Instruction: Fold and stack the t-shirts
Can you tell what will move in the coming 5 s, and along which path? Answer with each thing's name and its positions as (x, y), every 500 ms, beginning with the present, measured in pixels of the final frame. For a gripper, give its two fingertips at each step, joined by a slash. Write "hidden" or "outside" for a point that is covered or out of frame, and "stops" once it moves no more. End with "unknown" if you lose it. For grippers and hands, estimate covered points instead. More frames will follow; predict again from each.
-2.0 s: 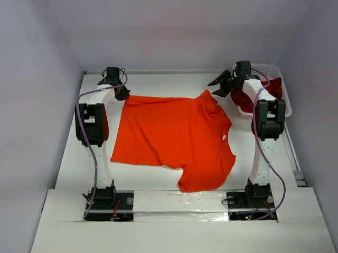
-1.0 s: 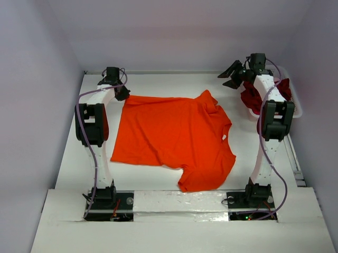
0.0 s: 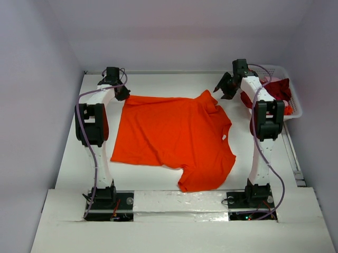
robot's right gripper: (214, 92)/(221, 98) (211, 91)/(218, 97) (206, 86)/(212, 92) (203, 87)/(209, 93) (206, 87)/(211, 93) (206, 87)/(212, 93) (207, 91)/(212, 96) (208, 93)/(209, 94) (209, 93)/(209, 93) (210, 86)/(210, 86) (207, 84)/(213, 89)

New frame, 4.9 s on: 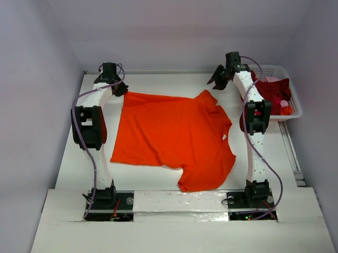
orange t-shirt: (176, 137) (176, 137) (176, 137) (176, 137) (176, 137) (176, 135) (176, 134) (175, 130) (175, 125) (175, 124) (176, 130)
robot's left gripper: (126, 92)/(126, 91) (126, 92)/(126, 91) (126, 92)/(126, 91) (125, 92)/(126, 91) (125, 92)/(126, 91) (125, 92)/(126, 91) (123, 91)/(123, 90) (121, 88)/(122, 88) (120, 85)/(121, 85) (118, 84)/(119, 83) (117, 87)/(117, 86)
robot's right gripper: (207, 84)/(212, 88) (207, 88)/(213, 93) (201, 92)/(206, 95) (204, 94)/(206, 95) (205, 94)/(205, 94) (207, 90)/(207, 90) (204, 87)/(204, 87) (207, 82)/(207, 82) (206, 75)/(206, 75) (206, 76)/(206, 76) (203, 91)/(203, 91)

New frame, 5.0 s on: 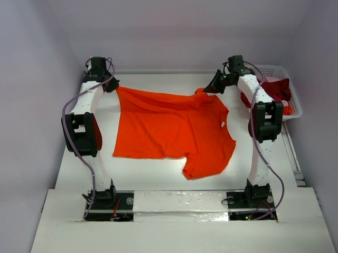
orange t-shirt: (176, 130) (176, 132) (176, 133) (176, 134) (177, 135) (177, 136) (177, 136) stops
robot's left gripper: (117, 87)/(117, 86) (116, 88)/(117, 88) (116, 92)/(117, 91) (116, 97)/(117, 97) (116, 100)/(116, 99) (116, 105)/(117, 104) (118, 113)/(118, 113) (119, 117)/(119, 116) (120, 123)/(123, 121) (116, 116)/(122, 110) (120, 107)/(125, 102)
robot's right gripper: (203, 91)/(203, 91) (205, 88)/(205, 88) (204, 101)/(204, 101) (207, 105)/(207, 105) (208, 108)/(208, 108) (208, 115)/(208, 115) (208, 122)/(208, 122) (208, 125)/(208, 125) (206, 126)/(212, 133) (210, 111)/(217, 117) (202, 117)/(208, 118)

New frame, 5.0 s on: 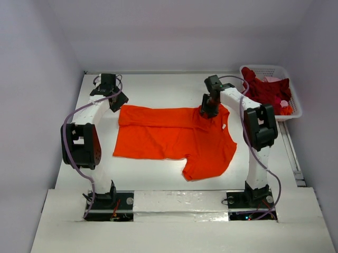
robot's right gripper: (202, 117)/(208, 118) (202, 105)/(209, 106) (197, 109)/(203, 109) (197, 116)/(204, 117) (196, 115)/(203, 115) (193, 115)/(200, 115) (197, 119)/(199, 119) (199, 118)/(199, 118) (205, 120)/(205, 120) (210, 121)/(210, 121) (210, 122)/(210, 122)

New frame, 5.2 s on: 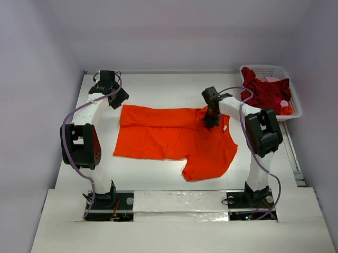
robot's right gripper: (209, 128)/(209, 128) (208, 123)/(211, 125) (206, 111)/(210, 113) (206, 116)/(210, 117) (201, 112)/(206, 113) (200, 115)/(205, 116) (202, 119)/(206, 120) (205, 119)/(205, 119) (207, 116)/(207, 116) (210, 113)/(210, 113) (214, 123)/(214, 123)

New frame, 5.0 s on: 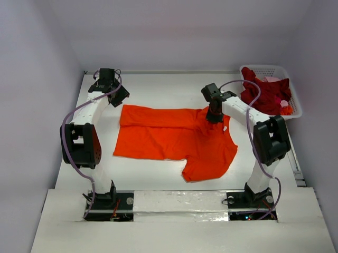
robot's left gripper: (122, 102)/(127, 96) (122, 102)/(127, 97) (121, 103)/(127, 97) (113, 124)/(123, 117) (117, 145)/(126, 138) (117, 153)/(127, 147) (116, 150)/(125, 144) (115, 152)/(123, 148) (112, 153)/(120, 149) (113, 156)/(121, 152) (113, 155)/(119, 152)
robot's right gripper: (214, 123)/(214, 123) (223, 125)/(223, 125) (224, 124)/(224, 124) (210, 132)/(224, 134) (206, 156)/(218, 157) (204, 170)/(216, 171) (198, 169)/(210, 170) (197, 171)/(209, 172) (196, 171)/(207, 172) (191, 165)/(203, 166) (191, 164)/(203, 165)

